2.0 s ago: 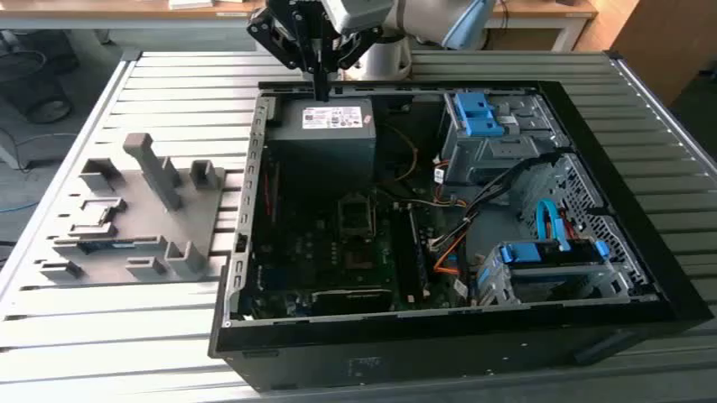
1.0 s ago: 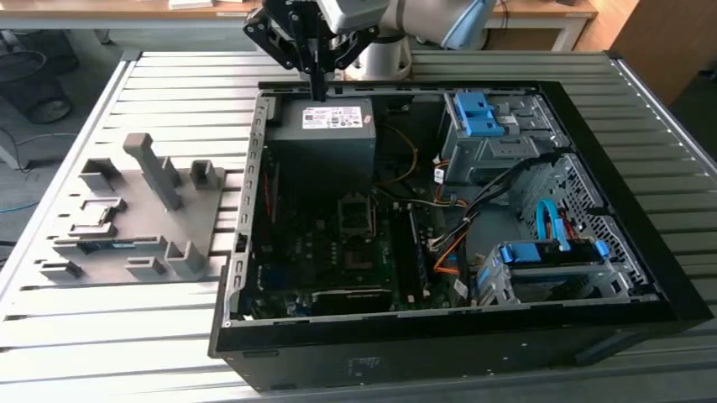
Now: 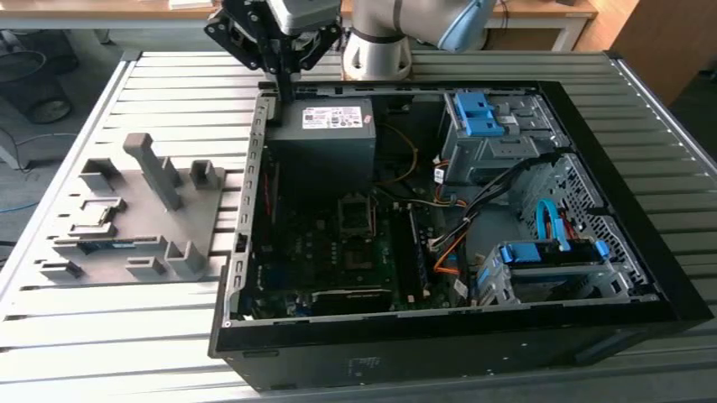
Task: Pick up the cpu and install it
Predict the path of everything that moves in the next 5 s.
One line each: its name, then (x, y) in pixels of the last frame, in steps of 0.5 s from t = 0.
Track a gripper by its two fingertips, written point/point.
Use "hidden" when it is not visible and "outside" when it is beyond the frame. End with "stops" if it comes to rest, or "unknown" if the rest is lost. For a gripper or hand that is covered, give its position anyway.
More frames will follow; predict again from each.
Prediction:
gripper: (291, 100)/(291, 100) (278, 100)/(278, 100) (266, 101)/(266, 101) (255, 101)/(255, 101) (245, 102)/(245, 102) (234, 102)/(234, 102) (225, 102)/(225, 102) (215, 103)/(215, 103) (205, 103)/(205, 103) (195, 104)/(195, 104) (186, 104)/(186, 104)

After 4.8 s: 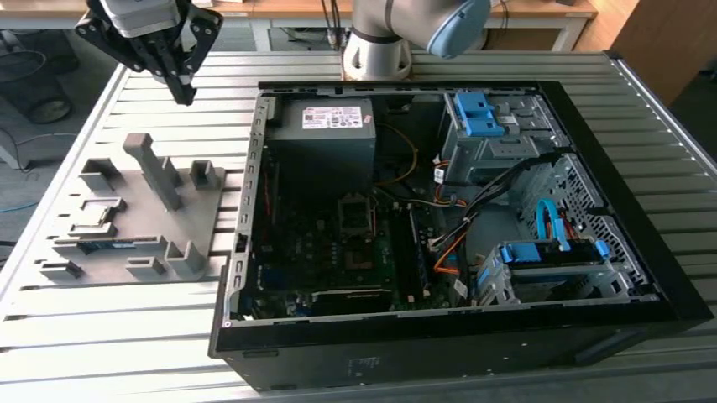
gripper: (190, 104)/(190, 104) (181, 104)/(181, 104) (173, 105)/(173, 105) (165, 105)/(164, 105) (157, 105)/(157, 105) (149, 106)/(149, 106) (140, 106)/(140, 106) (132, 106)/(132, 106) (123, 107)/(123, 107) (115, 107)/(115, 107) (107, 108)/(107, 108)

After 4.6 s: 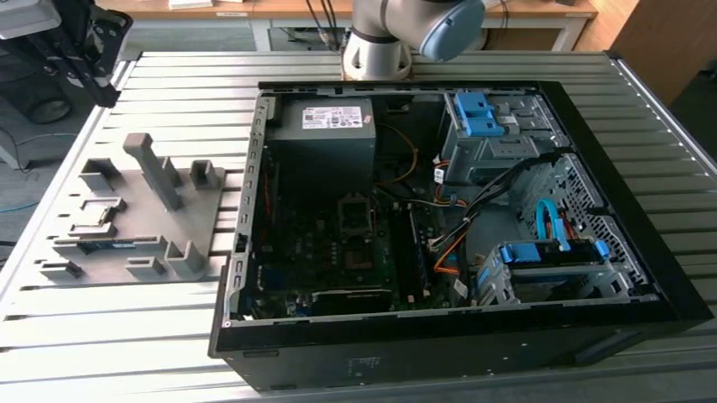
gripper: (113, 107)/(113, 107) (106, 108)/(105, 108) (98, 108)/(98, 108) (91, 108)/(91, 108) (84, 109)/(84, 109) (76, 109)/(76, 109) (68, 110)/(68, 110) (59, 110)/(59, 110) (59, 114)/(59, 114) (63, 119)/(63, 119) (65, 122)/(65, 122)

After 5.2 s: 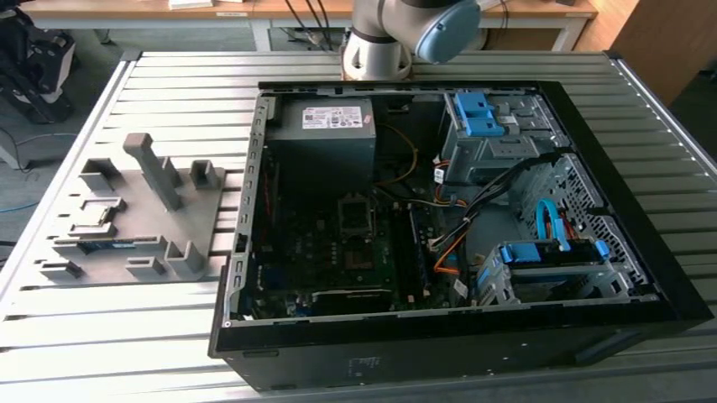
gripper: (65, 123)/(65, 123) (66, 124)/(66, 124) (67, 127)/(67, 127) (69, 128)/(68, 128) (70, 130)/(69, 130) (71, 132)/(71, 132) (72, 133)/(72, 133) (73, 135)/(73, 135) (75, 137)/(74, 137) stops

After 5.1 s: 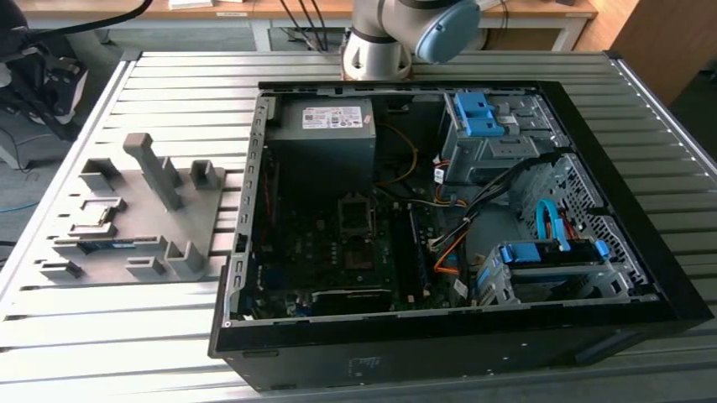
gripper: (77, 141)/(77, 141) (79, 143)/(78, 143) (80, 145)/(80, 145) (81, 147)/(81, 147) (82, 148)/(82, 148) (83, 150)/(83, 150) (84, 151)/(83, 151) (84, 153)/(84, 153) stops

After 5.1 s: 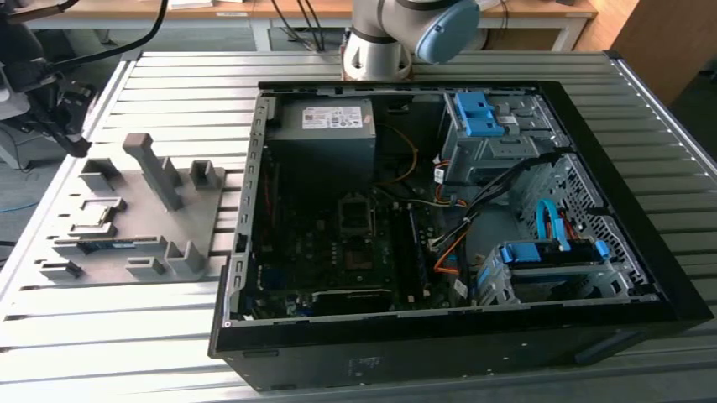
gripper: (87, 157)/(87, 157) (88, 159)/(88, 159) (89, 160)/(89, 160) (90, 162)/(90, 162) (91, 163)/(91, 163) (93, 165)/(92, 165) (94, 166)/(93, 166) (95, 167)/(95, 167) stops

